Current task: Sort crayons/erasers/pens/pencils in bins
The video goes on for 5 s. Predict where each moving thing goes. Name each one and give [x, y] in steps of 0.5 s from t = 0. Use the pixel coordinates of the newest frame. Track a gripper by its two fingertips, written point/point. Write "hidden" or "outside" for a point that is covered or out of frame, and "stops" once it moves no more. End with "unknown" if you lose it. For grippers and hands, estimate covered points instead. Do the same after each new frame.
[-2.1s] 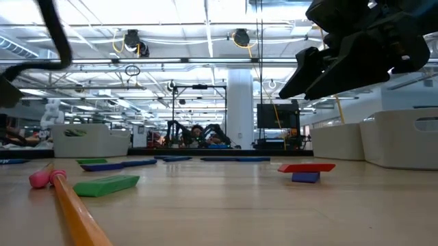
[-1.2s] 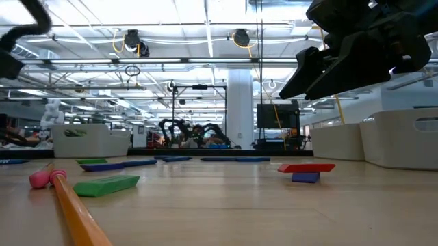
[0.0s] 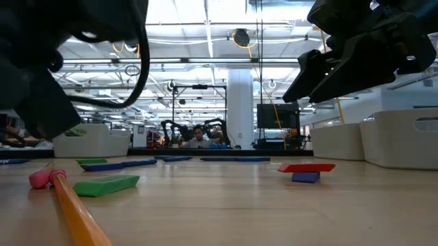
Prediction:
robot's right gripper: [311, 100]/[287, 100] [315, 104]/[290, 103] [319, 109]/[292, 105] [321, 111]/[292, 105] [327, 110]/[295, 107] [341, 118]/[304, 112] [344, 121]/[306, 115] [353, 122]/[308, 114] [399, 117]/[331, 116] [398, 117]/[330, 115] [389, 109]/[325, 111]

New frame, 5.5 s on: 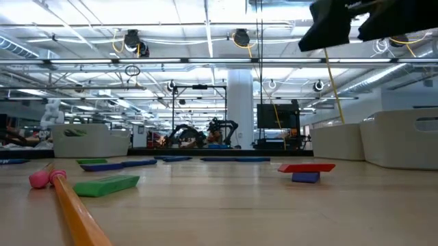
red eraser: [307, 167] [307, 167] [304, 166] [296, 157] [289, 142] [291, 157] [292, 166] [292, 166] [281, 123] hidden hidden
purple eraser: [306, 177] [305, 177] [302, 176] [295, 167] [289, 150] [291, 165] [292, 174] stops
robot's left gripper: outside outside outside outside outside [170, 19]/outside [172, 24]/outside [183, 30]/[196, 3] [202, 23]/outside [256, 24]/outside outside
robot's right gripper: [357, 39]/[303, 50] [314, 156]/[285, 147] [318, 178]/[297, 171] [305, 147]/[299, 146] [299, 149]/[290, 147] [300, 135]/[292, 133] [286, 159]/[273, 154] [281, 172]/[274, 170] [268, 118]/[264, 119] outside outside

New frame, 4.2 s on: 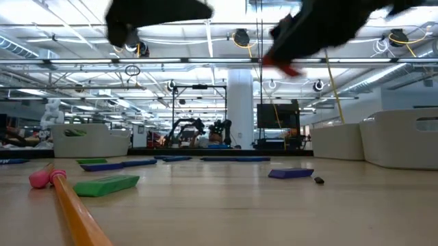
robot's left gripper: [214, 17]/outside outside outside outside outside outside outside outside outside [46, 5]/outside outside
robot's right gripper: [273, 58]/[268, 61] outside outside outside outside outside outside [315, 24]/[291, 53] [330, 167]/[295, 163] [301, 184]/[277, 178] [291, 176]/[285, 175]

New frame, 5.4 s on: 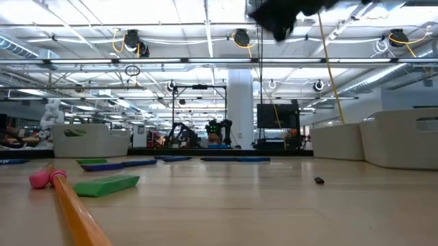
robot's left gripper: outside outside outside outside outside outside outside outside outside outside outside/[2, 40]
robot's right gripper: [254, 9]/[252, 14] outside outside outside outside outside outside outside outside outside outside

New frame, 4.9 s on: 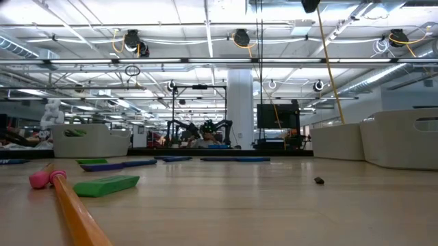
robot's left gripper: outside [76, 130]/[102, 117] [85, 175]/[110, 171] [89, 165]/[95, 165] [102, 158]/[111, 155] [89, 151]/[97, 153] [104, 164]/[112, 167] [101, 169]/[113, 170] [99, 172]/[110, 173] [97, 174]/[108, 173] [91, 173]/[103, 174]
robot's right gripper: outside [275, 11]/[274, 28] [274, 8]/[273, 25] [272, 8]/[272, 25] [272, 7]/[272, 24] [272, 6]/[272, 23] [270, 1]/[270, 19] outside/[269, 10] outside outside outside

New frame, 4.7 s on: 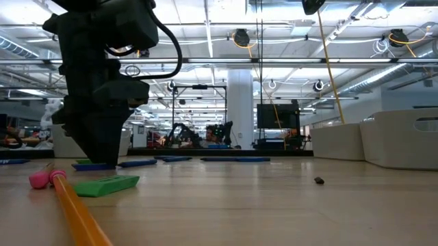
orange pencil with pink cap: [42, 176] [42, 176] [42, 176] [44, 175] [48, 174] [53, 174] [44, 174] stops
robot's left gripper: [99, 173]/[110, 173] [90, 173]/[104, 174] [94, 167]/[110, 167] [73, 151]/[91, 151] [77, 161]/[96, 162] [86, 160]/[101, 161] [87, 178]/[95, 181] [104, 146]/[107, 145] outside outside outside
robot's right gripper: outside outside outside outside outside outside outside outside outside/[275, 5] outside/[275, 10] [298, 4]/[287, 15]

